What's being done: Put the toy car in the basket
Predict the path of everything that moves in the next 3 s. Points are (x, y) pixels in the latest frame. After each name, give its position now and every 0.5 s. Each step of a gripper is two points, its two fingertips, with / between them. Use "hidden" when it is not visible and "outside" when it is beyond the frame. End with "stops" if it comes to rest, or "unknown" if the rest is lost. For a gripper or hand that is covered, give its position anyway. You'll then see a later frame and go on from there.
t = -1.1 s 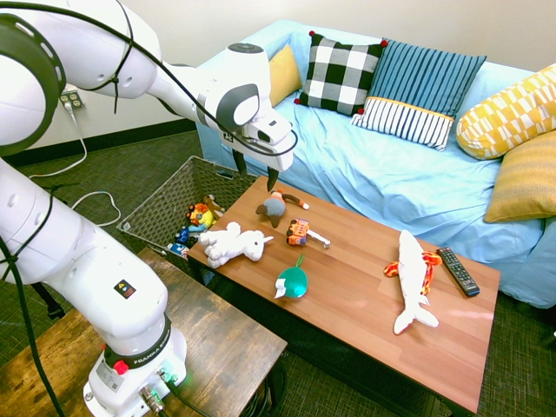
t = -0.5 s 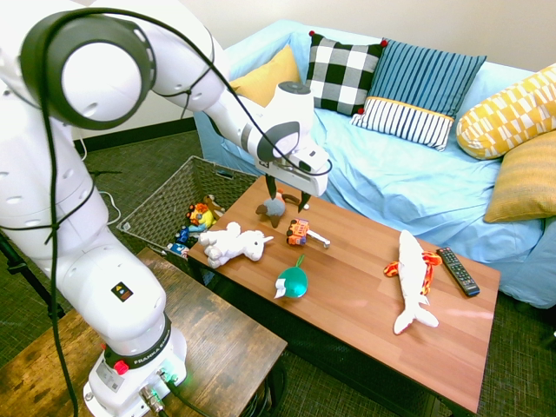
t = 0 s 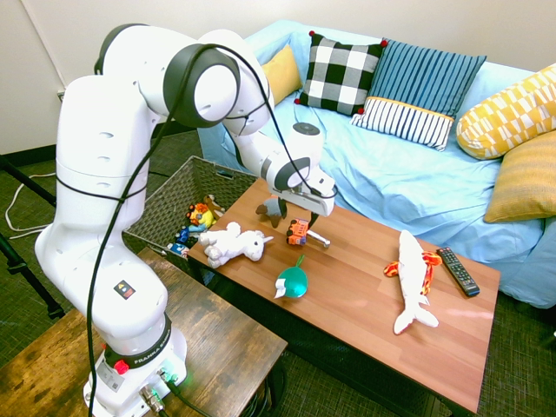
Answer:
orange toy crane truck: (301, 233) (301, 233) (301, 233) (298, 223) (282, 173) (195, 165) hidden
robot gripper: (284, 219)/(309, 229) (285, 226)/(309, 235) (288, 229)/(307, 236) (287, 218)/(305, 224) (270, 168)/(290, 172) (182, 162)/(201, 161) (169, 169)/(189, 169)

